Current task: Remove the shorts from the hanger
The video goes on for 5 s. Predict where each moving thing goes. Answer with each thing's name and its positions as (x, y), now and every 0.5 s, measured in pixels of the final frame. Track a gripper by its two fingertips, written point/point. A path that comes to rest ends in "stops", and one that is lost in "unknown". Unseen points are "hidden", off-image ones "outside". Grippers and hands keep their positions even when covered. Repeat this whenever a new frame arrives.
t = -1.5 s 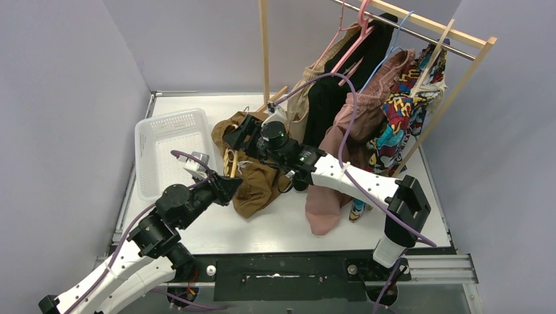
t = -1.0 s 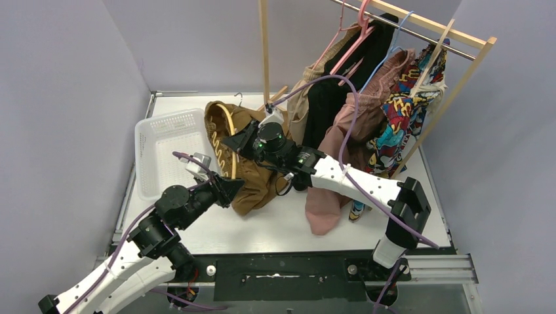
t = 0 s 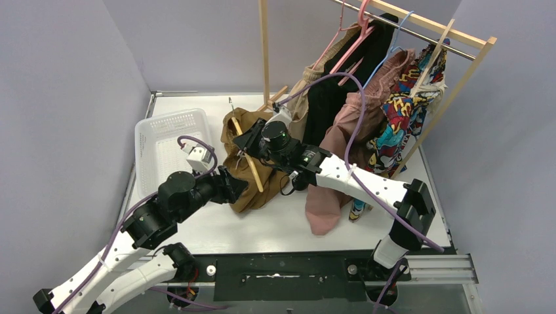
yellow hanger: (247, 152) (241, 150) (235, 149) (234, 148) (235, 147) (233, 147) (234, 146) (235, 138) (246, 108) (257, 79) (269, 52)
robot's left gripper: (232, 178)/(246, 181) (237, 179)/(251, 182) (245, 186)/(255, 187) (236, 184)/(249, 184) (238, 183)/(242, 183) (231, 182)/(239, 183) (234, 178)/(235, 178) (224, 178)/(225, 178) (225, 169)/(227, 169) (213, 119)/(215, 119) (237, 88)/(239, 89)
robot's right gripper: (236, 140)/(238, 141) (231, 143)/(232, 144) (226, 144)/(228, 145) (229, 143)/(231, 144) (229, 142)/(231, 143) (227, 141)/(229, 142) (227, 143)/(228, 143) (231, 137)/(243, 141) (248, 150)/(263, 145) (262, 192)/(275, 178) (270, 200)/(284, 186)

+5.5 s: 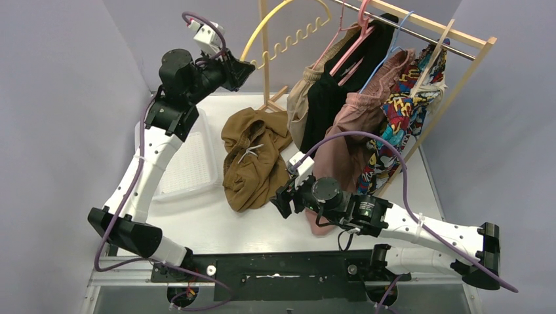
brown shorts: (255, 157) (255, 157) (255, 157) (255, 157) (255, 157) (255, 157) (257, 158) (260, 159) (251, 154) (255, 173) (256, 179)
yellow hanger: (286, 30) (298, 25) (297, 30) (296, 36) (299, 36) (296, 36) stops
robot's left gripper: (251, 64)/(253, 64) (263, 58)/(264, 58) (263, 55)/(267, 56) (245, 76)/(261, 82) (228, 128)/(246, 130) (230, 150)/(248, 153) (236, 160)/(253, 164) (245, 161)/(246, 161) (242, 141)/(242, 141) (251, 182)/(257, 186) (245, 165)/(264, 174)
robot's right gripper: (272, 197)/(286, 182) (269, 197)/(284, 183) (269, 197)/(284, 183) (271, 194)/(287, 180) (278, 190)/(295, 177) (279, 190)/(297, 177) (278, 191)/(296, 179) (279, 190)/(298, 178) (286, 187)/(305, 176) (288, 185)/(309, 176) (293, 181)/(315, 175)

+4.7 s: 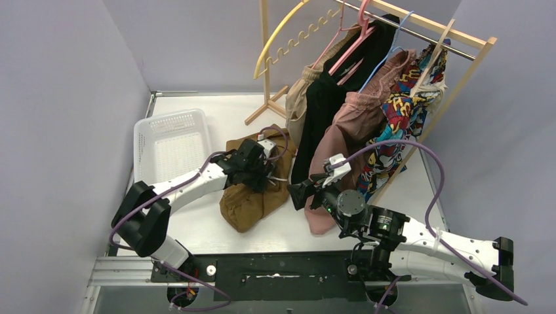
brown shorts: (256, 178) (257, 179) (257, 180) (247, 170) (215, 134) (182, 117) (171, 145) (175, 144) (183, 149) (207, 155) (207, 156)
white plastic basket: (174, 154) (174, 154) (174, 154) (174, 154) (174, 154) (174, 154) (174, 154) (174, 153) (178, 151) (202, 155) (203, 156)
robot's left gripper: (249, 176)/(262, 184) (248, 167)/(266, 176) (258, 183)/(266, 187) (256, 167)/(257, 168) (209, 125)/(211, 125) (179, 103)/(182, 103) (170, 133)/(172, 132) (176, 133)/(177, 132) (189, 147)/(190, 147) (207, 152)/(215, 150) (192, 110)/(206, 106)
robot's right gripper: (289, 184)/(309, 175) (296, 181)/(318, 175) (299, 180)/(321, 175) (304, 180)/(327, 176) (307, 180)/(329, 177) (305, 179)/(328, 176) (303, 179)/(327, 176) (302, 178)/(326, 173) (302, 171)/(326, 167) (305, 165)/(330, 161) (313, 160)/(340, 157)

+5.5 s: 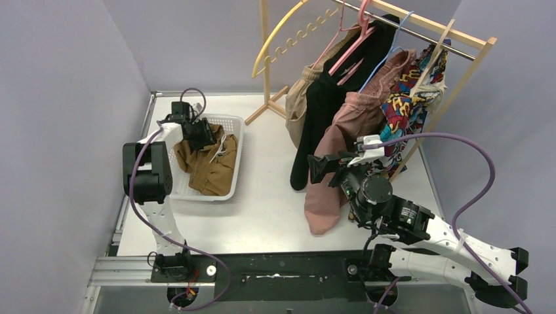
robot's left gripper: (213, 145)/(217, 143) (200, 128)/(211, 124) (221, 127)/(232, 124) (247, 129)/(262, 131) (268, 111)/(282, 115) (285, 87)/(297, 93) (305, 79)/(312, 82) (313, 84)/(313, 84) (314, 80)/(314, 80) (311, 77)/(311, 77) (311, 70)/(311, 70)
robot's right gripper: (311, 154)/(338, 150) (306, 166)/(332, 161) (305, 181)/(330, 178) (311, 179)/(337, 174) (311, 178)/(338, 173) stops

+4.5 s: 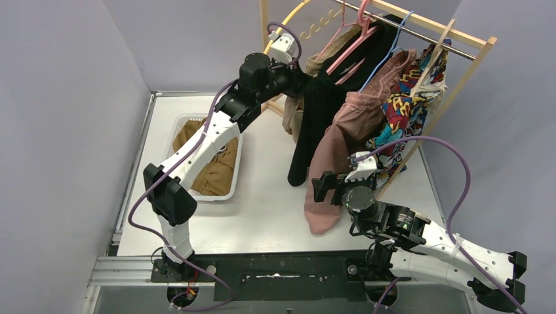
beige shorts: (313, 83) (307, 86) (302, 89) (297, 91) (293, 96) (284, 110) (277, 125) (276, 131) stops
thin pink wire hanger: (340, 36) (333, 36) (325, 36) (318, 38) (310, 43) (297, 62) (288, 82) (286, 90) stops
robot's left gripper: (311, 77)/(311, 77) (310, 70)/(310, 70) (298, 82)/(298, 82) (296, 80)/(296, 80) (280, 88)/(280, 88) (270, 108)/(270, 108) (261, 126)/(261, 126) (260, 132)/(260, 132) stops
robot's right gripper: (315, 178)/(341, 175) (315, 178)/(341, 176) (314, 178)/(341, 176) (314, 179)/(340, 176) (312, 177)/(339, 174) (311, 176)/(337, 173) (307, 172)/(334, 171) (310, 199)/(335, 197) (327, 213)/(353, 218) (334, 214)/(360, 222) (349, 203)/(372, 217)

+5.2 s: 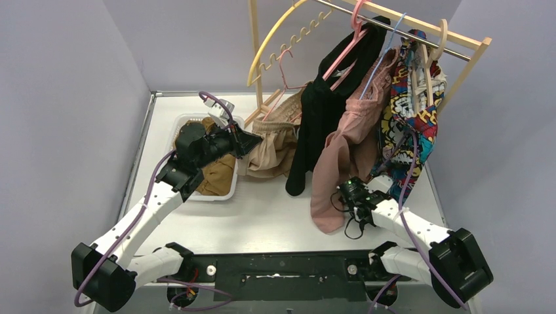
beige shorts: (276, 135) (277, 137) (278, 139) (278, 141) (279, 143) (279, 146) (280, 147) (280, 147) (279, 149) (277, 151) (276, 156)
thin pink wire hanger: (286, 94) (286, 97) (285, 101) (284, 106) (281, 111) (277, 117) (277, 121) (277, 121) (276, 124) (275, 126) (275, 131)
colourful patterned shorts: (411, 116) (416, 111) (421, 106) (422, 102) (414, 103) (408, 104) stops
robot's left gripper: (260, 137)/(261, 137) (259, 139)/(259, 139) (258, 143)/(258, 143) (255, 147)/(255, 147) (252, 154)/(252, 154) (249, 161)/(249, 161) (249, 163)/(250, 164) (250, 164)/(250, 164) (250, 164)/(250, 164) (248, 169)/(248, 169) (247, 174)/(247, 174)
robot's right gripper: (353, 199)/(373, 214) (360, 188)/(378, 201) (366, 175)/(385, 187) (364, 170)/(384, 184) (353, 180)/(372, 189) (342, 184)/(356, 178) (343, 177)/(357, 167) (344, 171)/(358, 160) (311, 181)/(325, 168) (283, 166)/(299, 155) (272, 124)/(284, 119)

